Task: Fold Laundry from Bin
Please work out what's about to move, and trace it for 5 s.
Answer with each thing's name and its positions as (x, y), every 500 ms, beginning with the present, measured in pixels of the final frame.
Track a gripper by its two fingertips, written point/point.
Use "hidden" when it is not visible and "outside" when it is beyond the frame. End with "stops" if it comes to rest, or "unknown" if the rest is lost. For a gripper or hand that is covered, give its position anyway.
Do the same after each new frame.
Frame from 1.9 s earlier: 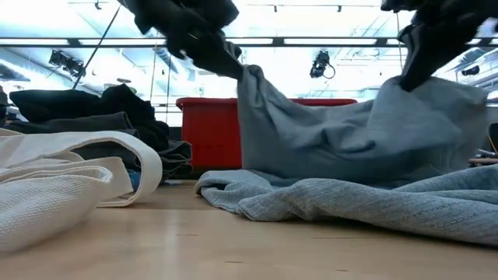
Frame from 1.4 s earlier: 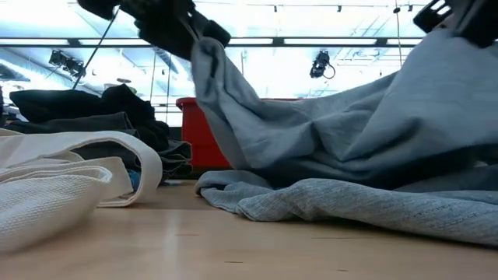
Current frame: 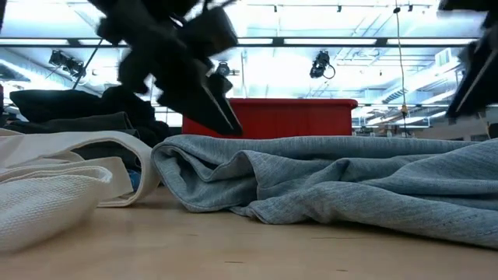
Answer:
gray t-shirt: (342, 187) (339, 186) (336, 185) (335, 185) (335, 183) (331, 181) (331, 180) (331, 180) (331, 180) (340, 180) (355, 179)
robot's left gripper: (240, 133)/(228, 132) (223, 189)/(201, 190) (229, 148)/(208, 138) (251, 163)/(245, 167) (226, 189)/(223, 195) (216, 187)/(211, 192) (227, 157)/(222, 159) (224, 149)/(215, 137) (213, 133)/(191, 126) (229, 138)/(217, 140) (232, 171)/(226, 173)
robot's right gripper: (462, 115)/(450, 117) (469, 184)/(469, 178) outside (441, 145)/(441, 141) outside/(496, 194) (462, 128)/(462, 125) (438, 134)/(437, 131) (419, 125)/(416, 124) (365, 66)/(348, 77) outside/(469, 188) outside/(486, 179)

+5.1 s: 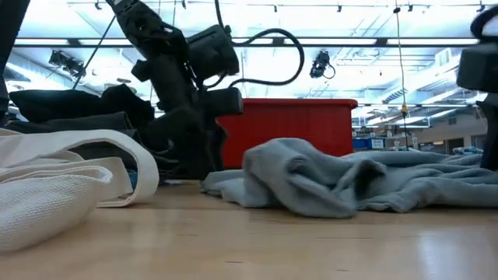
gray t-shirt: (358, 179) (370, 192) (370, 192) (370, 192) (366, 187) (356, 165) (362, 161) (346, 186) (343, 190) (338, 140) (339, 101)
robot's left gripper: (225, 184)/(217, 187) (204, 154)/(164, 132) (212, 145)/(170, 162) (233, 159)/(187, 193) (230, 193)/(203, 212) (256, 67)/(252, 68) (267, 102)/(265, 102) (213, 160)/(211, 161) (208, 168)/(206, 168) (176, 155)/(172, 154) outside
robot's right gripper: outside/(488, 175) outside outside/(490, 111) (488, 111)/(472, 103) (490, 109)/(470, 103) (481, 59)/(459, 61) (476, 59)/(439, 72) outside/(435, 125) (493, 269)/(406, 191) (448, 223)/(443, 218) outside

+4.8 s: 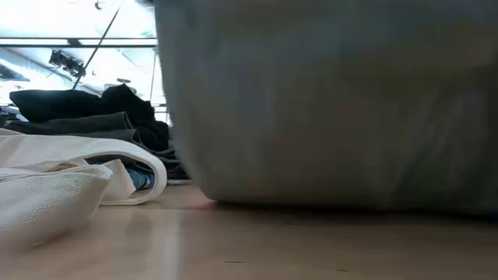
gray t-shirt: (335, 103) (346, 100) (336, 106) (332, 121) (342, 135) (356, 142) (368, 155) (379, 165) (386, 167) (389, 167) (391, 166)
robot's left gripper: outside outside outside outside (246, 31)/(246, 30) (258, 68)/(258, 67) (262, 114)/(262, 114) (258, 163)/(258, 162) (258, 173)/(259, 169) (292, 148)/(290, 143) (295, 174)/(294, 171)
robot's right gripper: (463, 59)/(455, 59) outside outside outside outside (438, 109)/(435, 112) (403, 146)/(402, 148) (388, 155)/(387, 157) (399, 159)/(398, 162) (393, 158)/(392, 161) (392, 151)/(391, 153)

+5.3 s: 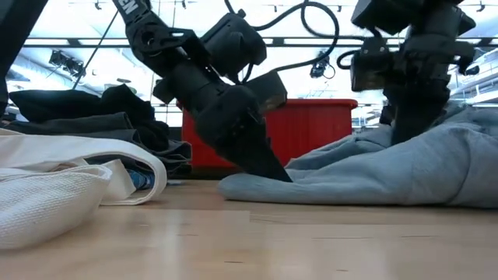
gray t-shirt: (392, 166) (380, 169) (370, 171) (344, 170) (338, 170) (338, 170) (348, 170) (358, 170) (366, 169) stops
robot's left gripper: (284, 204)/(283, 204) (267, 216)/(262, 216) (256, 223)/(249, 222) (222, 206)/(212, 210) (269, 135)/(261, 134) (249, 182)/(230, 196) (247, 169)/(238, 184) (251, 155)/(239, 170) (262, 142)/(244, 162) (278, 180)/(258, 200) (279, 196)/(278, 198)
robot's right gripper: (396, 154)/(394, 157) (383, 157)/(380, 159) (394, 166)/(399, 161) (371, 129)/(366, 134) (376, 118)/(376, 125) (372, 108)/(372, 113) (375, 169)/(374, 169) (387, 160)/(384, 166) (385, 137)/(382, 142) (379, 132)/(377, 138) (391, 121)/(385, 132)

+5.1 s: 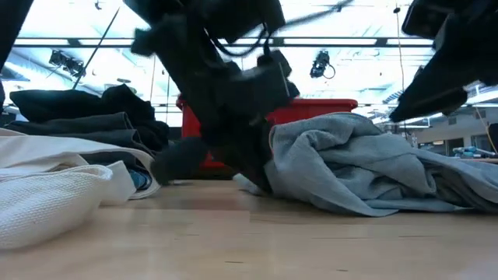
gray t-shirt: (366, 168) (351, 165) (337, 162) (328, 162) (332, 162) (310, 162) (267, 163) (247, 158) (217, 133) (193, 87) (189, 66)
robot's left gripper: (274, 190)/(273, 191) (266, 131)/(266, 132) (245, 144)/(235, 151) (244, 132)/(202, 170) (283, 142)/(262, 182) (269, 157)/(268, 159) (209, 158)/(204, 161) (225, 154)/(221, 156) (234, 106)/(231, 109) (217, 59)/(214, 61) (210, 44)/(208, 46)
robot's right gripper: (399, 108)/(390, 122) (404, 58)/(384, 77) (380, 144)/(366, 141) (359, 161)/(354, 162) (357, 155)/(352, 159) (386, 105)/(372, 121) (403, 175)/(386, 167) (338, 201)/(334, 190) (286, 131)/(287, 131) (220, 61)/(230, 65) (221, 54)/(231, 57)

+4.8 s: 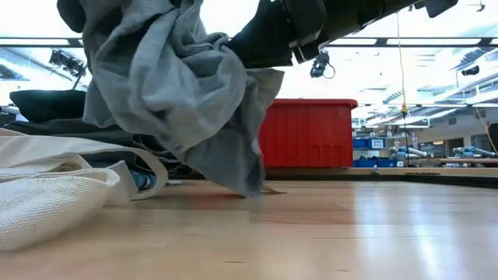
gray t-shirt: (183, 82) (198, 43) (171, 35) (119, 65) (113, 98) (112, 96) (111, 94) (110, 95) (109, 98) (108, 100) (105, 101)
robot's left gripper: (203, 53)/(200, 54) (215, 4)/(213, 5) (176, 11)/(175, 12) (133, 47)/(133, 48) (118, 104)/(116, 108) (119, 55)/(114, 54) (101, 66)/(88, 62) (48, 42)/(28, 33) (131, 37)/(128, 39) (116, 82)/(110, 79) (91, 86)/(85, 83)
robot's right gripper: (219, 66)/(228, 68) (217, 10)/(226, 18) (188, 2)/(196, 9) (134, 45)/(143, 49) (149, 110)/(155, 113) (190, 69)/(193, 76) (196, 109)/(197, 114) (187, 132)/(190, 135) (175, 80)/(179, 83) (169, 84)/(173, 85) (154, 70)/(157, 72)

